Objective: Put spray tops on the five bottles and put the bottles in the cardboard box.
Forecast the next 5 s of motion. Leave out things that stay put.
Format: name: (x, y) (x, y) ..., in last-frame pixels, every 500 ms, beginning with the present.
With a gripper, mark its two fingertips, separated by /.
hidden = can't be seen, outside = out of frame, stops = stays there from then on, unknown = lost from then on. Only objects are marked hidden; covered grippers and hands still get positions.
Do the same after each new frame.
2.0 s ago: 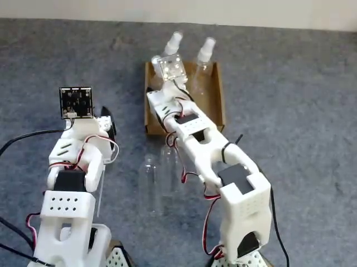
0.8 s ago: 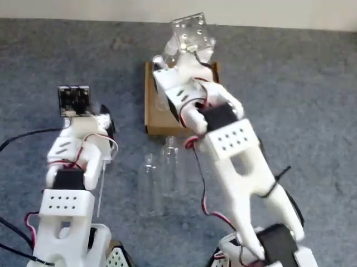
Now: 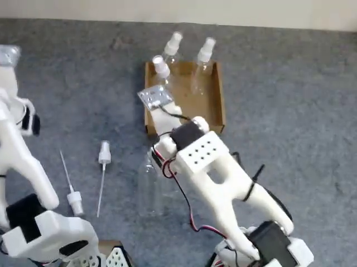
white spray top with tube: (73, 192) (73, 192) (64, 187) (37, 171) hidden hidden hidden hidden (3, 166) hidden hidden
left gripper: (23, 136)/(37, 133) (49, 176)/(62, 178) (57, 199)/(69, 205) (27, 180)/(37, 186) outside outside outside outside outside outside outside
right gripper: (157, 161)/(179, 152) (162, 168)/(182, 160) (165, 174)/(185, 166) (165, 174)/(185, 166) (165, 174)/(185, 166) (166, 174)/(185, 166) (166, 174)/(185, 166) (166, 174)/(185, 166) (166, 174)/(185, 166) (169, 172)/(188, 165) (172, 171)/(191, 163)

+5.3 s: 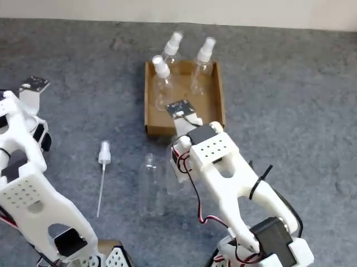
clear plastic bottle: (177, 168) (177, 168) (177, 168) (177, 168) (177, 168) (183, 168) (222, 168) (261, 168) (275, 163) (283, 156) (286, 154)
white spray top with tube: hidden hidden hidden hidden hidden hidden hidden (62, 166) (80, 166) (101, 166) (110, 166)
left gripper: (31, 145)/(45, 150) (27, 142)/(41, 147) (35, 141)/(49, 145) (25, 143)/(34, 144) (28, 152)/(37, 153) (33, 153)/(41, 154) (47, 152)/(56, 153) (62, 150)/(71, 153) (81, 150)/(91, 152) (102, 149)/(111, 152) (110, 149)/(119, 151)
right gripper: (173, 170)/(193, 162) (173, 170)/(193, 162) (173, 170)/(193, 162) (173, 170)/(192, 162) (166, 166)/(188, 159) (171, 170)/(193, 164) (211, 173)/(232, 168) (251, 175)/(272, 173) (266, 170)/(286, 167) (274, 162)/(293, 159) (276, 164)/(296, 160)

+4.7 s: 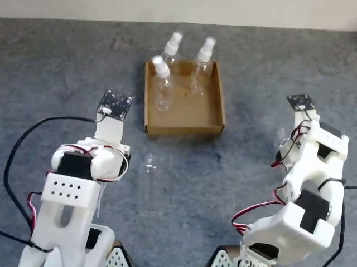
clear plastic bottle: (287, 153) (286, 153) hidden hidden hidden (164, 166) (159, 171) (156, 174) stops
white spray top with tube: (110, 166) (110, 166) (110, 166) (103, 151) (90, 125) (78, 100) (91, 102) (100, 107) (98, 110) (101, 113) (118, 125)
left gripper: (110, 149)/(119, 151) (110, 149)/(119, 151) (110, 149)/(119, 151) (98, 134)/(108, 133) (78, 109)/(90, 103) (58, 83)/(72, 73) (72, 87)/(86, 78) (80, 94)/(95, 86) (74, 99)/(92, 92) (77, 99)/(95, 93) (99, 110)/(116, 105)
right gripper: (277, 159)/(296, 156) (276, 159)/(295, 156) (273, 158)/(293, 156) (243, 162)/(263, 156) (195, 165)/(214, 154) (147, 169)/(166, 151) (140, 173)/(161, 154) (136, 176)/(158, 155) (136, 176)/(158, 155) (136, 176)/(158, 155) (136, 172)/(158, 152)

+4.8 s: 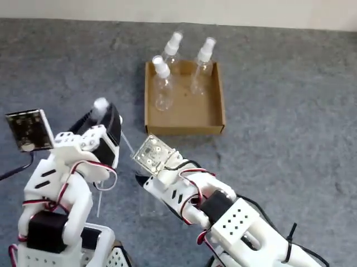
clear plastic bottle: (156, 174) (156, 168) (156, 161) (159, 142) (167, 105) (158, 104) (178, 106) (197, 96) stops
white spray top with tube: (114, 124) (123, 127) (132, 130) (142, 117) (154, 77) (143, 76) (170, 78) (196, 75) (199, 76) stops
left gripper: (95, 108)/(112, 103) (104, 113)/(121, 109) (113, 118)/(130, 116) (117, 123)/(141, 123) (114, 128)/(155, 133) (122, 121)/(167, 140) (121, 120)/(166, 135) (104, 124)/(123, 123) (99, 125)/(112, 120) stops
right gripper: (136, 175)/(158, 155) (136, 168)/(159, 149) (137, 162)/(159, 144) (139, 141)/(164, 125) (145, 100)/(174, 89) (135, 101)/(165, 87) (156, 99)/(187, 87) (181, 87)/(207, 82) (185, 85)/(210, 82) stops

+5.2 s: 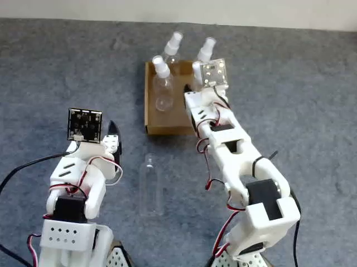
clear plastic bottle: (151, 186) (151, 186) (151, 186) (151, 186) (151, 186) (201, 172) (251, 159) (283, 158) (287, 160) (292, 157) (293, 157)
white spray top with tube: hidden hidden hidden hidden (104, 166) (104, 166) (104, 166) (104, 166) (98, 160) (108, 152) (114, 151)
left gripper: (99, 125)/(112, 120) (99, 125)/(112, 120) (99, 125)/(112, 120) (99, 125)/(112, 120) (46, 129)/(59, 126) (62, 138)/(74, 136) (77, 147)/(90, 146) (94, 149)/(107, 150) (97, 145)/(109, 147) (108, 136)/(118, 138) (115, 135)/(124, 137)
right gripper: (187, 85)/(213, 82) (188, 85)/(224, 82) (190, 73)/(229, 71) (199, 121)/(232, 111) (142, 177)/(164, 164) (191, 167)/(212, 160) (240, 158)/(261, 155) (270, 163)/(291, 160) (274, 166)/(295, 162) (281, 159)/(301, 157) (284, 158)/(303, 156)

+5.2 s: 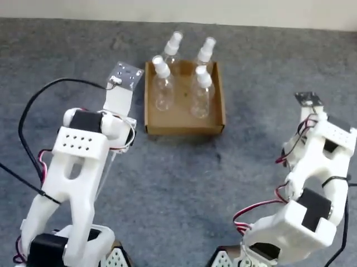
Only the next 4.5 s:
clear plastic bottle: (293, 157) (290, 161) (240, 150) (195, 144) (169, 154) (143, 164) (143, 165) (146, 167) (150, 165) (150, 165)
white spray top with tube: (114, 153) (114, 153) (98, 130) (86, 111) (87, 108) (89, 105) (91, 102) (99, 106) (106, 116) (91, 107)
left gripper: (115, 137)/(125, 140) (115, 137)/(125, 140) (90, 115)/(106, 115) (69, 98)/(90, 95) (65, 95)/(85, 91) (60, 93)/(80, 87) (62, 91)/(83, 84) (74, 95)/(93, 89) (83, 102)/(102, 96) (63, 97)/(84, 91)
right gripper: (283, 160)/(303, 157) (279, 167)/(300, 164) (226, 153)/(250, 144) (178, 144)/(205, 130) (150, 156)/(175, 138) (122, 168)/(145, 146) (122, 167)/(145, 146) (124, 169)/(144, 145) (128, 164)/(148, 142) (129, 164)/(148, 142)

